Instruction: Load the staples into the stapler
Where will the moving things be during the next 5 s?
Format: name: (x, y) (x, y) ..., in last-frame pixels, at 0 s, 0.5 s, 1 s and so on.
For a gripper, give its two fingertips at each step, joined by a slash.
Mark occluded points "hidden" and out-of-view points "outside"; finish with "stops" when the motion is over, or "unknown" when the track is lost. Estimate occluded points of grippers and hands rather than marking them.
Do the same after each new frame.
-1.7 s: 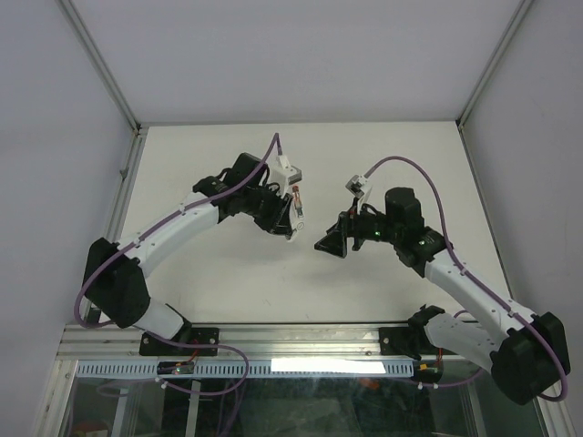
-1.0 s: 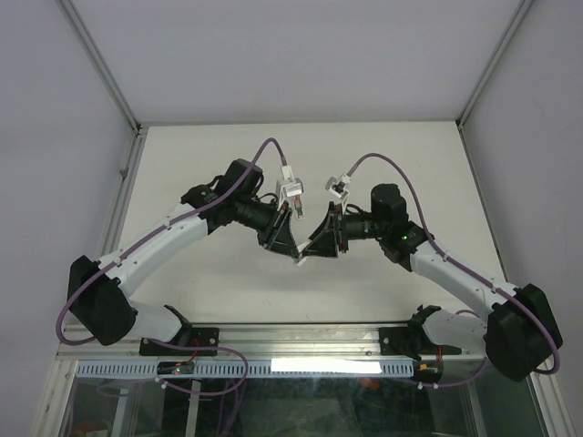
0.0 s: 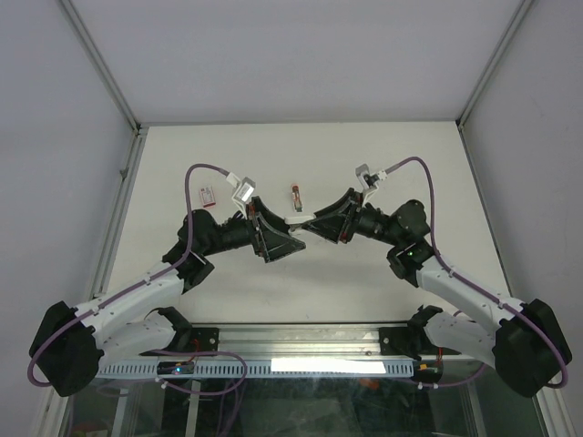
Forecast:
small white stapler: (300, 221) (301, 230) (303, 238) (305, 243) (309, 240) (310, 240) (311, 237) (312, 238) (312, 238) (312, 244) (312, 249)
robot's left gripper: (300, 229)/(305, 243) (304, 232)/(305, 236) (305, 242)/(307, 247) (304, 252)/(306, 257) (306, 246)/(307, 252) (305, 245)/(308, 253) (305, 238)/(310, 253) (308, 236)/(312, 247) (310, 239)/(311, 245) (310, 247)/(311, 252) (309, 248)/(310, 253)
robot's right gripper: (303, 222)/(304, 218) (305, 222)/(305, 218) (300, 229)/(305, 217) (297, 244)/(299, 235) (302, 235)/(303, 230) (303, 233)/(305, 229) (303, 231)/(304, 227) (303, 234)/(303, 229) (302, 233)/(302, 227) (298, 230)/(300, 220) (296, 237)/(298, 230)

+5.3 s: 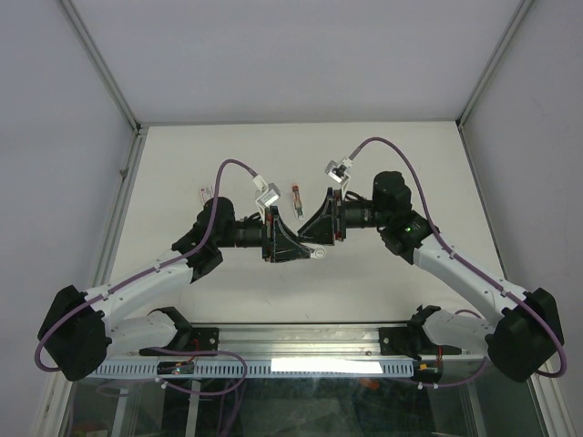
small white stapler: (312, 249) (313, 242) (315, 242) (314, 252) (308, 272) (303, 286) (303, 286) (306, 283) (312, 274) (317, 268) (317, 263)
robot's left gripper: (308, 247)/(310, 252) (307, 243)/(309, 248) (305, 240)/(307, 246) (299, 246)/(304, 258) (296, 245)/(304, 257) (290, 270)/(309, 282) (290, 283)/(306, 292) (297, 285)/(302, 287) (298, 275)/(304, 276) (308, 272)/(313, 273) (308, 271)/(316, 271)
robot's right gripper: (297, 238)/(298, 233) (301, 227)/(302, 224) (317, 213)/(318, 211) (324, 199)/(324, 199) (324, 204)/(327, 202) (323, 230)/(335, 226) (324, 233)/(337, 230) (326, 236)/(339, 234) (326, 244)/(339, 248) (320, 253)/(331, 259) (321, 255)/(323, 256)

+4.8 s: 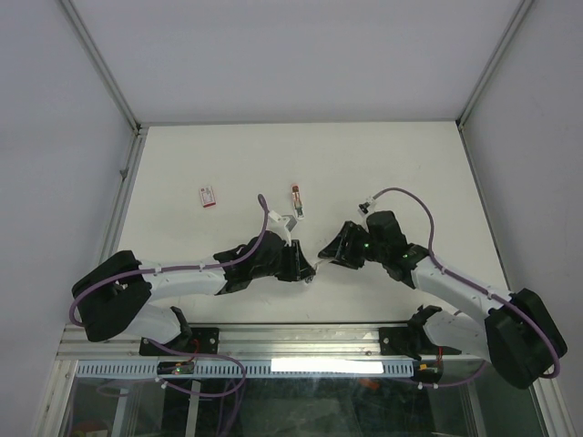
small white stapler: (318, 268) (317, 257) (318, 207) (336, 200) (345, 200) stops
red and white staple box sleeve: (208, 197) (208, 197) (208, 197) (208, 197) (208, 197) (208, 197) (208, 197) (208, 197) (208, 197) (224, 207) (254, 227)
robot's left gripper: (309, 271)/(314, 271) (299, 263)/(323, 266) (227, 187)/(250, 181) (210, 193)/(235, 189) (207, 194)/(233, 190) (198, 192)/(226, 184) (194, 208)/(220, 194) (196, 196)/(215, 188) (200, 195)/(213, 190) (207, 199)/(217, 196) (264, 231)/(275, 235)
robot's right gripper: (319, 254)/(327, 258) (325, 243)/(328, 244) (323, 191)/(328, 191) (337, 184)/(342, 184) (341, 189)/(353, 188) (338, 186)/(359, 184) (339, 188)/(360, 188) (337, 188)/(356, 190) (336, 188)/(354, 191) (334, 191)/(349, 194) (329, 214)/(341, 218)

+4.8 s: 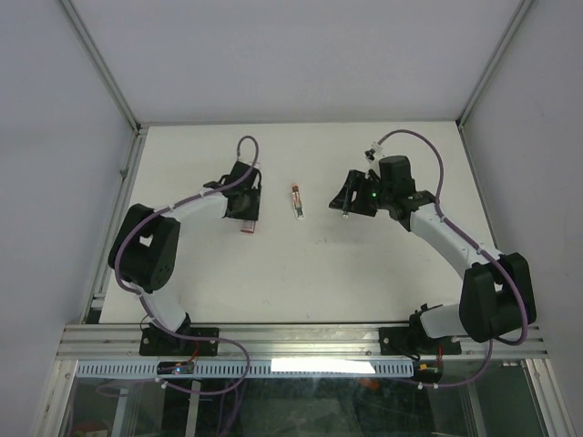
red and white staple box sleeve: (249, 222) (262, 235) (276, 249) (287, 260) (288, 260) (289, 261) stops
robot's left gripper: (245, 216)/(254, 217) (263, 234)/(283, 244) (269, 241)/(280, 246) (283, 254)/(293, 261) (286, 255)/(295, 262) (287, 256)/(296, 264) stops
robot's right gripper: (331, 204)/(345, 207) (321, 218)/(333, 221) (307, 229)/(314, 230) (306, 236)/(314, 236) (301, 245)/(306, 245) (296, 249)/(298, 249) (292, 252)/(294, 252) (291, 254)/(293, 254) (298, 255)/(303, 255) stops

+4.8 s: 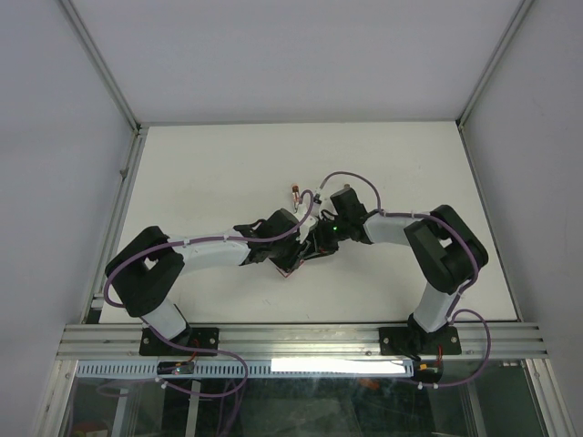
red and white staple box sleeve: (290, 265) (290, 265) (290, 265) (290, 265) (290, 265) (289, 266) (289, 267) (297, 262) (311, 255) (313, 254) (307, 257)
cardboard inner tray of staples: hidden hidden hidden hidden hidden (287, 269) (287, 269) hidden (315, 253) (311, 255) (305, 257)
robot's left gripper: (290, 259)/(298, 266) (290, 259)/(298, 266) (290, 259)/(298, 267) (290, 259)/(298, 267) (290, 259)/(299, 267) (290, 259)/(298, 267) (290, 259)/(299, 268) (288, 257)/(304, 272) (282, 238)/(308, 248) (282, 260)/(299, 257) (284, 265)/(293, 263)
robot's right gripper: (299, 257)/(303, 257) (300, 257)/(304, 257) (298, 260)/(301, 260) (297, 259)/(302, 260) (297, 258)/(301, 258) (296, 258)/(299, 259) (295, 261)/(298, 261) (300, 253)/(306, 253) (307, 250)/(319, 249) (317, 247)/(326, 245) (311, 254)/(318, 253)

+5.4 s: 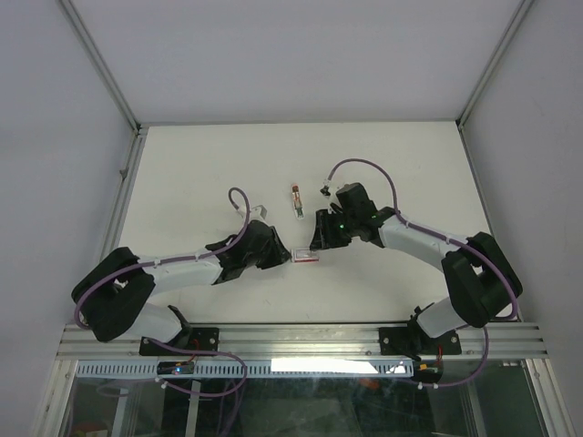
red and white staple box sleeve: (306, 256) (306, 256) (307, 256) (308, 256) (309, 256) (309, 256) (309, 256) (310, 255) (311, 254) (327, 247) (354, 239)
cardboard inner tray of staples: (303, 256) (303, 256) (304, 256) (306, 256) (306, 257) (306, 257) (306, 257) (305, 256) (303, 255) (287, 248) (279, 245)
robot's left gripper: (283, 257)/(290, 255) (285, 252)/(289, 251) (287, 252)/(291, 251) (289, 254)/(293, 253) (291, 254)/(295, 253) (291, 255)/(294, 254) (292, 256)/(295, 255) (293, 255)/(294, 255) (290, 253)/(290, 253) (272, 245)/(273, 245) (268, 240)/(269, 240)
robot's right gripper: (311, 247)/(319, 246) (313, 248)/(322, 247) (313, 247)/(321, 247) (316, 247)/(324, 247) (319, 248)/(325, 249) (318, 249)/(321, 250) (316, 250)/(318, 250) (318, 250)/(318, 250) (321, 248)/(321, 248) (338, 242)/(338, 242) (366, 235)/(369, 236)

